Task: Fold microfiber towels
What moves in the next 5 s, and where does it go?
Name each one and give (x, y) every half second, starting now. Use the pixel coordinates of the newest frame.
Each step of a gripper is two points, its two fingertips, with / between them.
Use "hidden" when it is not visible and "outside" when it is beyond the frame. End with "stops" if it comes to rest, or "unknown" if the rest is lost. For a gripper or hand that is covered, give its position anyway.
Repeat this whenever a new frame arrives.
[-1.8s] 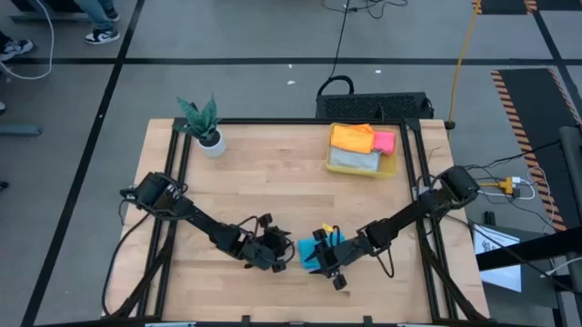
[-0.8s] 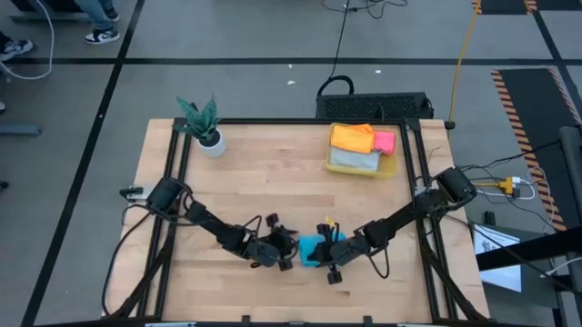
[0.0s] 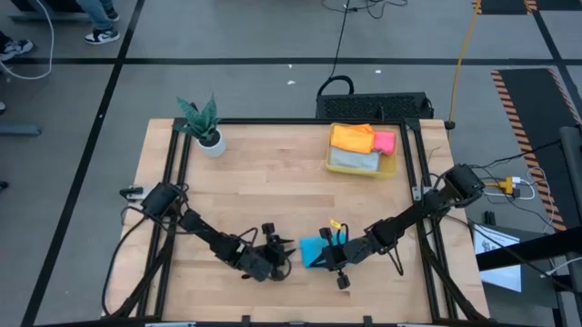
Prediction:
blue microfiber towel: (324, 251) (326, 250) (326, 250) (328, 250) (329, 250) (334, 257) (339, 262) (341, 264) (341, 263) stops
robot's left gripper: (294, 240)/(296, 248) (302, 233)/(305, 241) (303, 231)/(305, 237) (303, 236)/(303, 237) (307, 233)/(309, 238) (317, 236)/(318, 244) (315, 236)/(315, 237) (314, 248)/(314, 248) (331, 248)/(331, 249) (316, 240)/(316, 240) (330, 261)/(329, 261)
robot's right gripper: (309, 265)/(309, 265) (311, 264)/(311, 264) (312, 264)/(312, 264) (313, 265)/(313, 265) (312, 255)/(312, 255) (316, 268)/(316, 268) (322, 274)/(322, 274) (340, 267)/(340, 267) (349, 271)/(349, 271) (346, 273)/(346, 273) (344, 253)/(344, 253)

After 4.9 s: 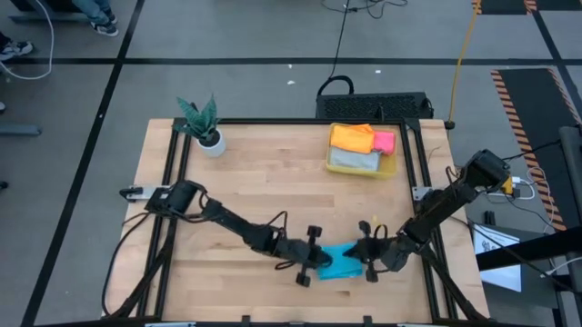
blue microfiber towel: (339, 260) (335, 260) (332, 262) stops
robot's left gripper: (331, 262)/(331, 262) (319, 268)/(319, 268) (322, 274)/(322, 274) (315, 279)/(315, 280) (326, 266)/(326, 267) (326, 265)/(326, 266) (327, 262)/(327, 263) (316, 253)/(316, 254) (279, 245)/(280, 246) stops
robot's right gripper: (343, 257)/(343, 257) (343, 250)/(343, 250) (341, 258)/(341, 258) (343, 261)/(343, 261) (337, 283)/(336, 281) (330, 287)/(326, 275) (332, 276)/(329, 268) (332, 274)/(332, 273) (335, 256)/(335, 255) (330, 258)/(330, 257) (336, 285)/(330, 273)

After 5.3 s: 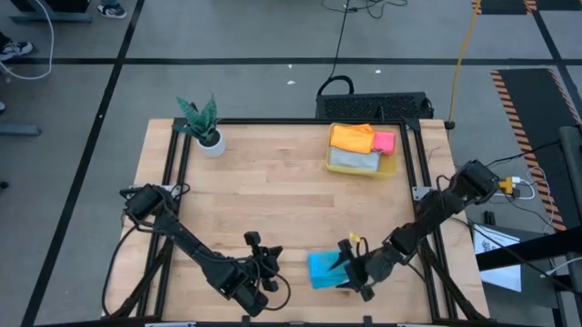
blue microfiber towel: (331, 269) (330, 268) (330, 268) (329, 267) (331, 278) (331, 278) (332, 277) (333, 275) (336, 257) (338, 264) (343, 246)
robot's right gripper: (336, 286)/(329, 270) (328, 288)/(323, 272) (329, 277)/(327, 267) (329, 265)/(329, 265) (335, 286)/(335, 286) (337, 295)/(334, 289) (336, 299)/(330, 286) (334, 293)/(330, 284) (333, 267)/(333, 267) (339, 262)/(339, 262) (344, 239)/(344, 239)

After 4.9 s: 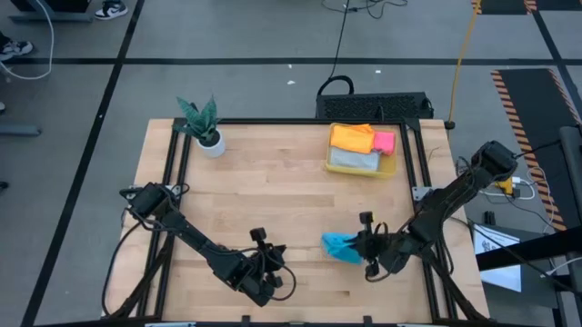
blue microfiber towel: (343, 248) (342, 239) (341, 240) (340, 242) (341, 227) (341, 233) (350, 183) (356, 141) (351, 153) stops
robot's right gripper: (344, 245)/(343, 244) (340, 243)/(340, 243) (338, 256)/(335, 245) (339, 251)/(336, 241) (343, 229)/(343, 228) (343, 234)/(343, 233) (347, 199)/(347, 198) (354, 144)/(355, 143) (346, 157)/(346, 156) (347, 163)/(348, 156) (350, 162)/(352, 153)

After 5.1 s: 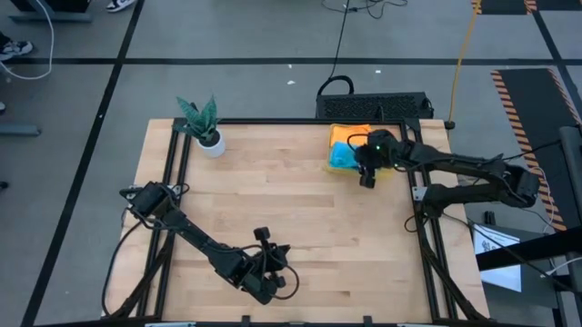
robot's right gripper: (351, 165)/(353, 156) (341, 153)/(343, 149) (337, 162)/(337, 161) (338, 152)/(338, 152) (337, 152)/(337, 152) (351, 153)/(351, 153) (358, 161)/(358, 161) (356, 164)/(356, 164) (355, 157)/(355, 157) (341, 149)/(341, 149) (343, 145)/(343, 145)

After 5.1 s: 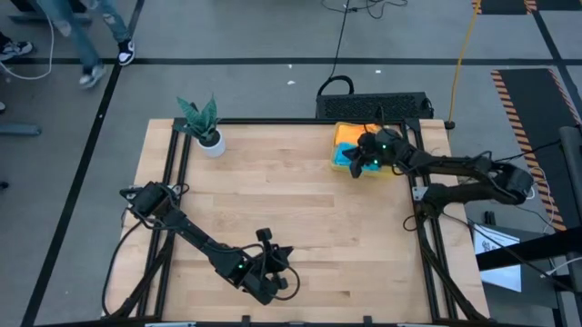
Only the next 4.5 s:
robot's left gripper: (293, 246)/(293, 247) (294, 246)/(294, 248) (293, 252)/(293, 254) (289, 231)/(289, 233) (277, 202)/(277, 202) (256, 183)/(256, 183) (238, 178)/(238, 178) (228, 179)/(228, 179) (226, 185)/(226, 185) (229, 187)/(229, 187)
robot's right gripper: (342, 150)/(342, 150) (341, 158)/(341, 158) (349, 175)/(349, 175) (360, 206)/(360, 206) (363, 220)/(363, 220) stops

